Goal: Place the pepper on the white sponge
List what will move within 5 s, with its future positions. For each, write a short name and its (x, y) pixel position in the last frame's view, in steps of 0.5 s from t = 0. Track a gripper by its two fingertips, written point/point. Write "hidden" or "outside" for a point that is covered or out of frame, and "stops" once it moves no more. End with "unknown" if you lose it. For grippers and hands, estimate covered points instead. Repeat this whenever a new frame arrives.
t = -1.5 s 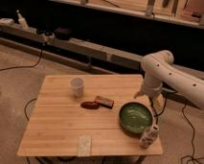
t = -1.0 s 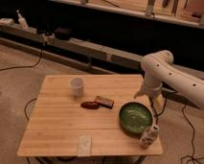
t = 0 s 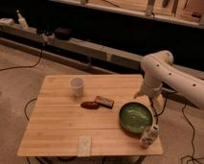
robot's right gripper: (159, 112)/(137, 100) (159, 112)/(137, 101) (159, 111)/(137, 100) (153, 104)/(130, 98) (141, 96)/(119, 97) (137, 93)/(116, 97) (131, 86)/(116, 98) (117, 90)/(112, 107) (112, 96)/(113, 114) (110, 91)/(114, 109) (104, 89)/(110, 106)

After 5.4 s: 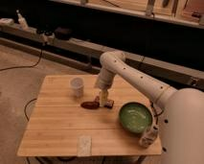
dark red pepper: (90, 105) (90, 105) (90, 105) (90, 105) (90, 106) (87, 102) (76, 103) (73, 106) (73, 106) stops
robot's right gripper: (98, 91)/(104, 107) (94, 93)/(97, 109) (91, 96)/(93, 111) (91, 101)/(93, 115) (95, 104)/(95, 113) (94, 102)/(95, 108) (83, 100)/(87, 107) (79, 103)/(85, 109) stops

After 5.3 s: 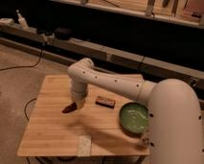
dark red pepper: (71, 108) (63, 126) (68, 131) (71, 136) (74, 142) (78, 147) (79, 147) (80, 147) (79, 147) (80, 146) (81, 146)
robot's right gripper: (78, 105)/(83, 111) (70, 121)/(76, 128) (75, 125)/(80, 132) (79, 134)/(82, 142) (83, 138)/(86, 147) (87, 143)/(91, 152) (87, 142)/(92, 151) (86, 144)/(91, 152) (87, 143)/(92, 151) (87, 142)/(92, 151) (87, 134)/(97, 155)

